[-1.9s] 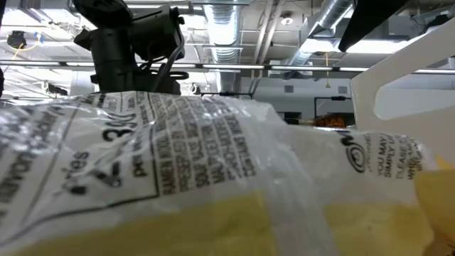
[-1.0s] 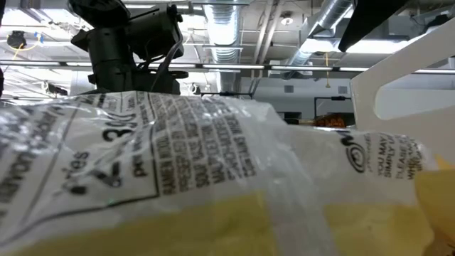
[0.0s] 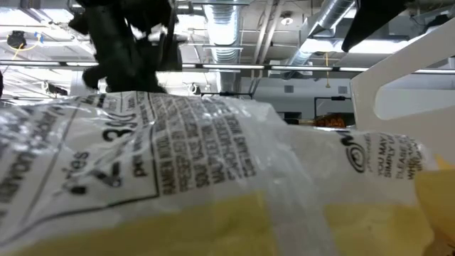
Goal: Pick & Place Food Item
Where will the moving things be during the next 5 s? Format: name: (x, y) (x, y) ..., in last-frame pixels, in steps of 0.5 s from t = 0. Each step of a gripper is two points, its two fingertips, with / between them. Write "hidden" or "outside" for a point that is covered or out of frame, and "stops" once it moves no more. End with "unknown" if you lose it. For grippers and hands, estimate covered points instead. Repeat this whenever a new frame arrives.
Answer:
metal spoon: hidden hidden (182, 94) (195, 89) (217, 81) (238, 73) stops
robot's left gripper: (161, 138)/(160, 138) (208, 50)/(208, 50) (222, 56)/(222, 55) (238, 72)/(238, 72) (236, 77)/(237, 77) (237, 76)/(237, 76) (241, 67)/(241, 68) (238, 73)/(238, 74) stops
robot's right gripper: (343, 51)/(343, 51) (338, 49)/(338, 49) (336, 38)/(336, 38) (355, 63)/(355, 63) (362, 68)/(362, 68) (343, 44)/(343, 44) (306, 42)/(307, 46) (281, 49)/(285, 57) (271, 52)/(275, 60) (279, 57)/(283, 65) (281, 57)/(283, 62)

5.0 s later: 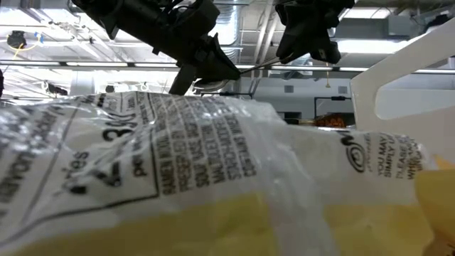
robot's left gripper: (238, 74)/(238, 75) (238, 74)/(238, 75) (239, 69)/(238, 76) (237, 52)/(237, 64) (237, 44)/(237, 52) (238, 39)/(240, 46) stops
robot's right gripper: (281, 57)/(283, 62) (285, 60)/(285, 61) (285, 60)/(285, 60) (311, 70)/(311, 70) (392, 39)/(392, 39) outside outside outside outside outside outside

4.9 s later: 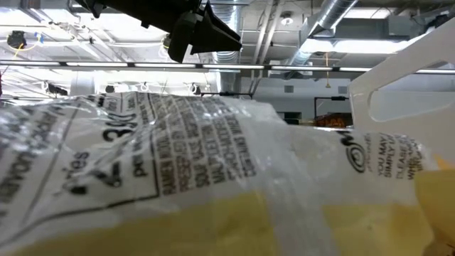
robot's right gripper: outside outside/(453, 26) (343, 32)/(343, 30) (336, 49)/(338, 47) (347, 84)/(350, 81) (340, 114)/(341, 111) (298, 105)/(297, 104) (312, 121)/(312, 120) (346, 102)/(345, 100) (390, 121)/(389, 122) (415, 130)/(416, 132)

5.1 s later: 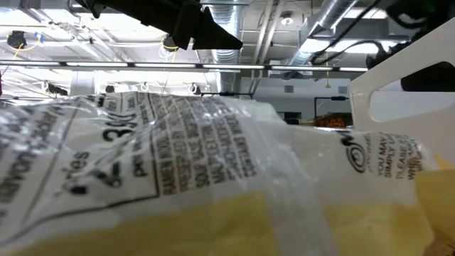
metal utensil: hidden hidden hidden hidden hidden hidden hidden hidden (378, 124) (390, 41) hidden
robot's right gripper: (416, 139)/(417, 141) (408, 164)/(408, 164) (411, 161)/(410, 161) (416, 160)/(415, 160) (421, 170)/(420, 169) (433, 182)/(431, 180) (433, 181)/(433, 181) (412, 161)/(412, 161) (392, 122)/(392, 122) (409, 56)/(409, 56) outside

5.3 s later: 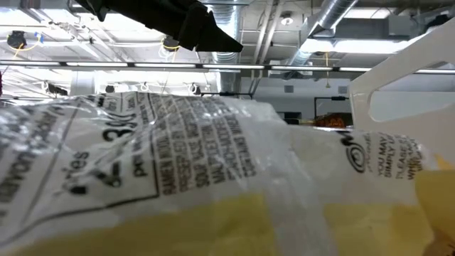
robot's left gripper: (237, 45)/(241, 47) (237, 45)/(241, 47) (237, 45)/(241, 47) (237, 45)/(241, 47) (237, 45)/(241, 47) (237, 45)/(241, 47) (237, 45)/(241, 47) (237, 46)/(241, 47) (234, 54)/(237, 56) (219, 77)/(220, 78) (186, 101)/(180, 94)
robot's right gripper: outside outside outside outside outside outside outside/(454, 68) (416, 69)/(414, 68) (372, 42)/(372, 42) (363, 58)/(363, 58) (354, 54)/(354, 54)

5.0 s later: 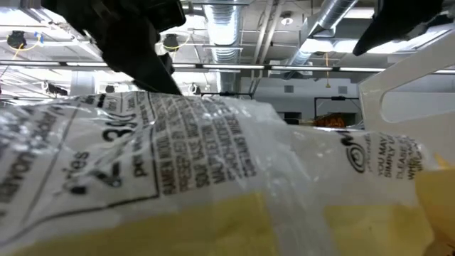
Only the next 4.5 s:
robot's left gripper: (186, 101)/(180, 94) (170, 111)/(166, 99) (173, 123)/(176, 108) (176, 137)/(178, 119) (179, 151)/(183, 135) (192, 165)/(198, 146) (201, 168)/(206, 148) (203, 169)/(207, 151) (209, 168)/(211, 163) (213, 154)/(213, 153)

